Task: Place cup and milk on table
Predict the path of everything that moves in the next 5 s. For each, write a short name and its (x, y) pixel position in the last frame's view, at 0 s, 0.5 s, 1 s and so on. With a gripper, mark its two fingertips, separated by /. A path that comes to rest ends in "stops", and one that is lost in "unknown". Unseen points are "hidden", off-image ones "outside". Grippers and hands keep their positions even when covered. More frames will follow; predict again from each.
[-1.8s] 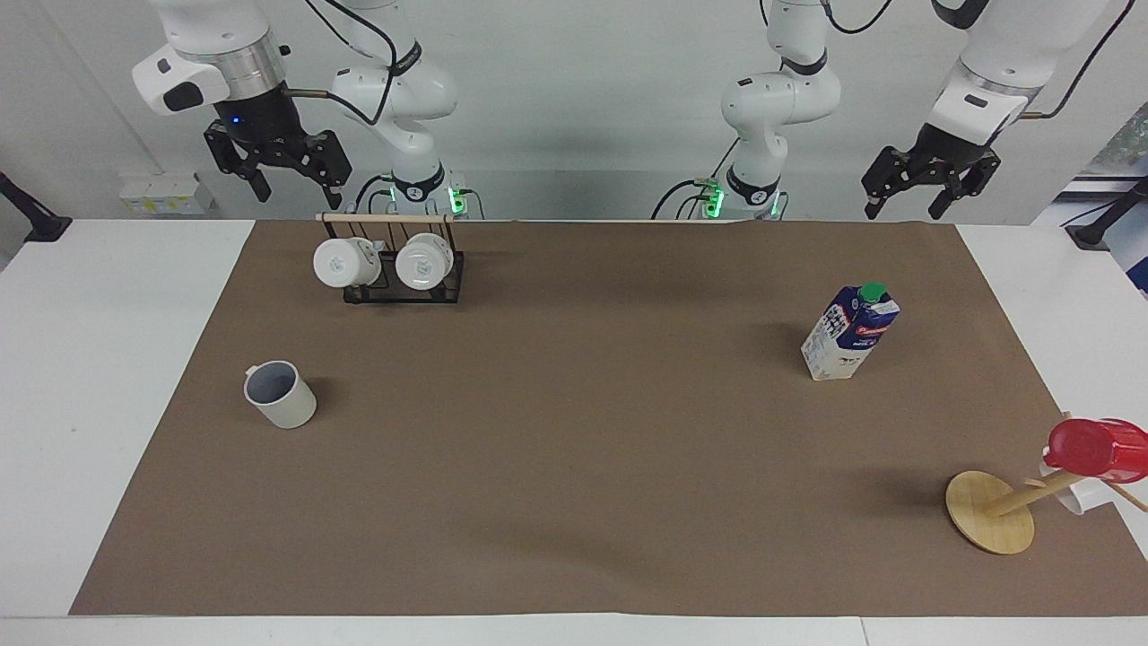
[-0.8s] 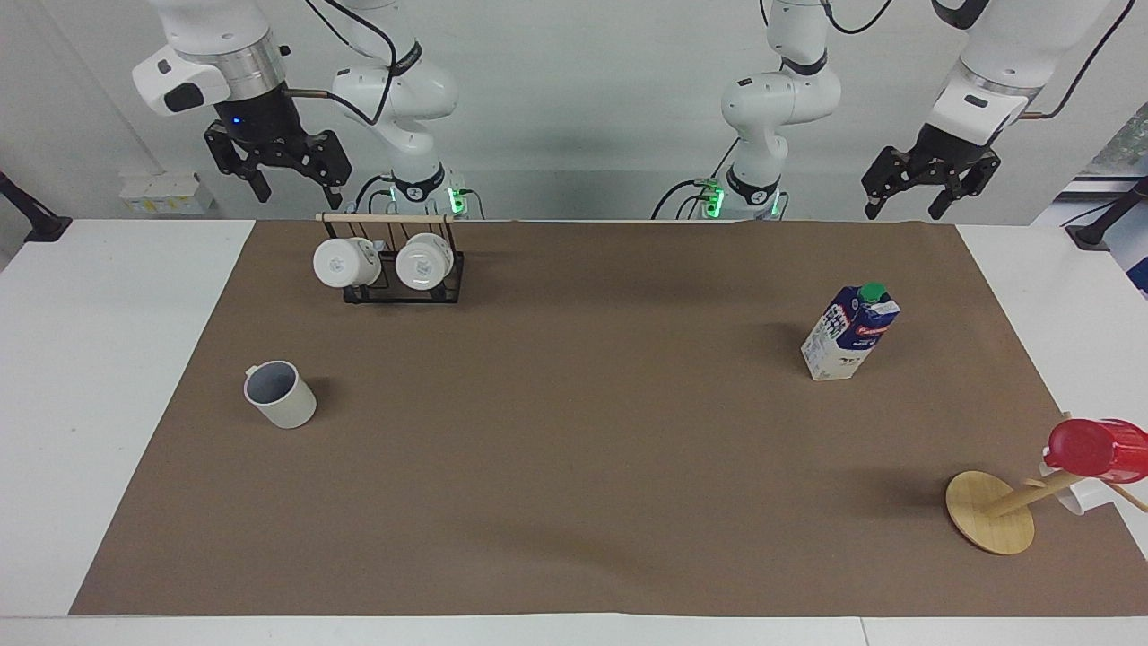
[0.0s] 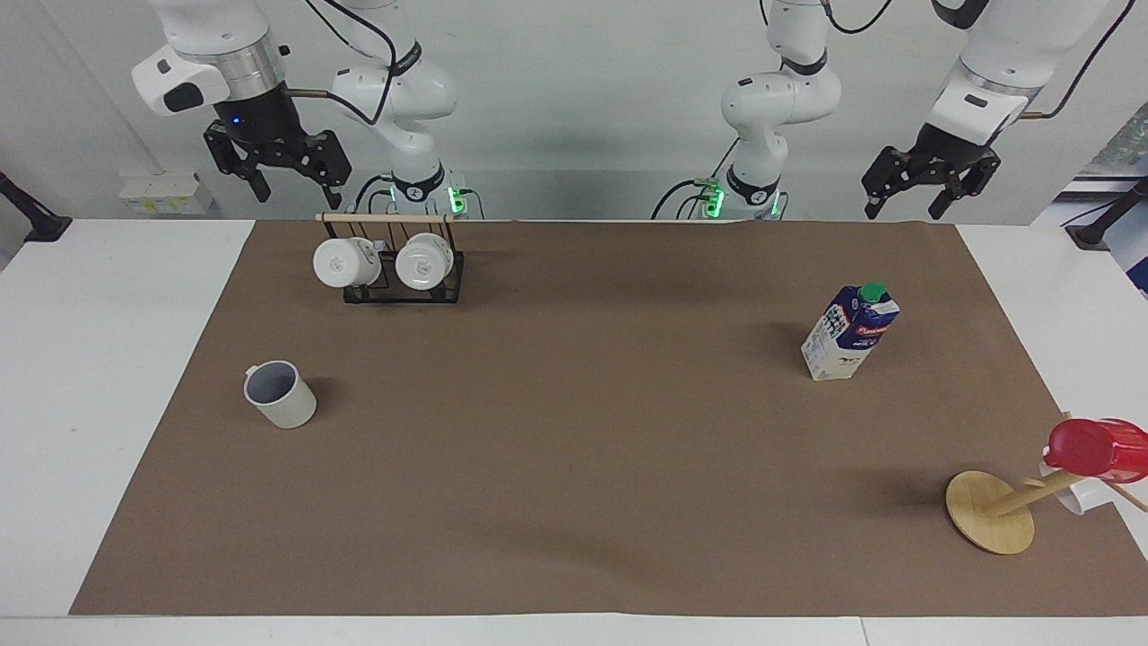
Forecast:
robot's right gripper: (267, 197)/(333, 204) (263, 197)/(328, 205) (263, 197)/(328, 205) (263, 197)/(328, 205) (263, 198)/(328, 205) (263, 198)/(328, 205) (263, 197)/(328, 205) (263, 197)/(328, 205) (255, 203)/(321, 211) (255, 270)/(320, 275) (261, 369)/(318, 373)

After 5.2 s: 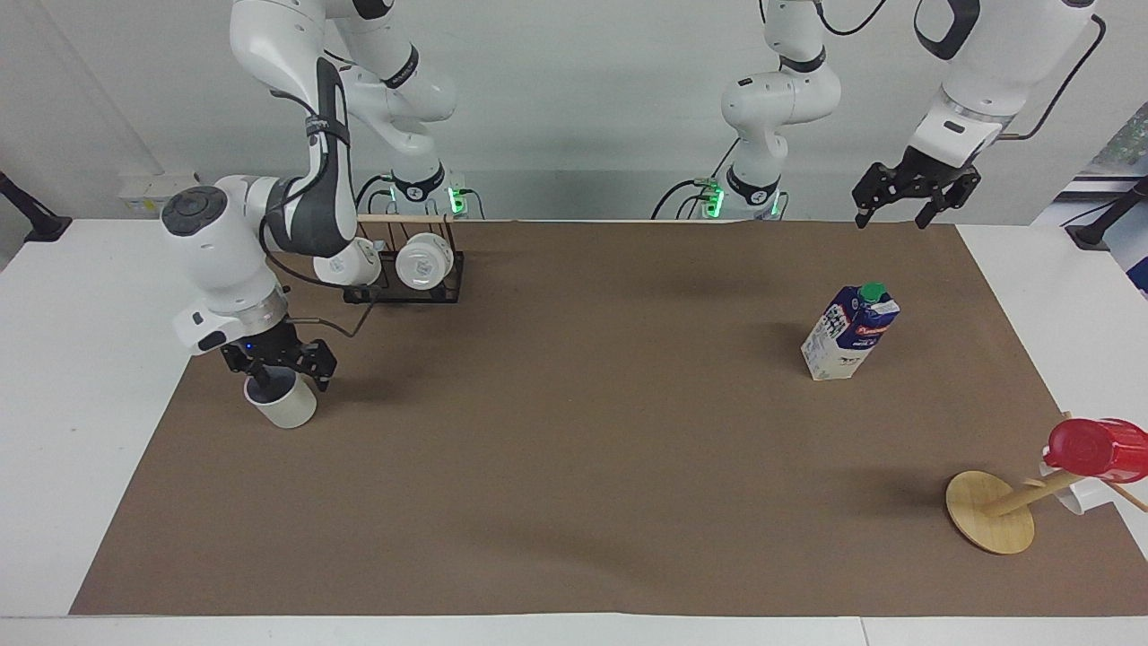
white mug with dark interior: (280, 395) (280, 395) (287, 402) (328, 406) (417, 394) (515, 372) (561, 360) (573, 359) stops
blue and white milk carton: (848, 332) (848, 332) (848, 332) (848, 332) (848, 332) (848, 332) (848, 332) (854, 333) (853, 328) (763, 317) (700, 314)
robot's left gripper: (863, 225)/(918, 225) (850, 249)/(904, 249) (846, 268)/(898, 267) (842, 292)/(894, 292) (840, 309)/(891, 309) (844, 311)/(886, 311) (849, 313)/(879, 313) (855, 314)/(882, 313) (860, 304)/(887, 302) (761, 295)/(788, 292) (692, 288)/(719, 287)
robot's right gripper: (267, 385)/(322, 388) (285, 400)/(319, 403) (305, 404)/(308, 404) (338, 403)/(341, 403) (447, 391)/(449, 391) (546, 371)/(548, 371) (587, 360)/(589, 360) (588, 359)/(599, 359) (555, 354)/(604, 358) (435, 325)/(493, 334) (326, 285)/(386, 291)

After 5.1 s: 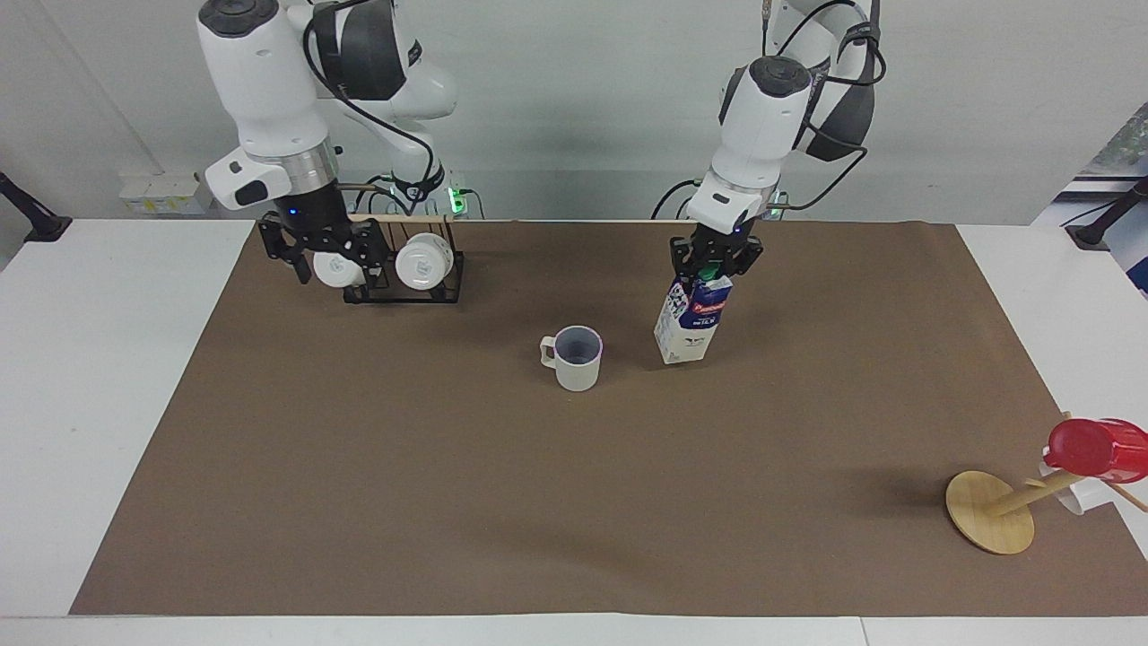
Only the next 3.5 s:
blue and white milk carton: (692, 314) (664, 330) stops
robot's left gripper: (687, 292)/(714, 291) (656, 312)/(682, 310) (650, 311)/(688, 307) (675, 295)/(727, 290) (775, 266)/(833, 261) (861, 207)/(922, 204) stops
robot's right gripper: (311, 281)/(372, 286) (271, 270)/(335, 274) stops

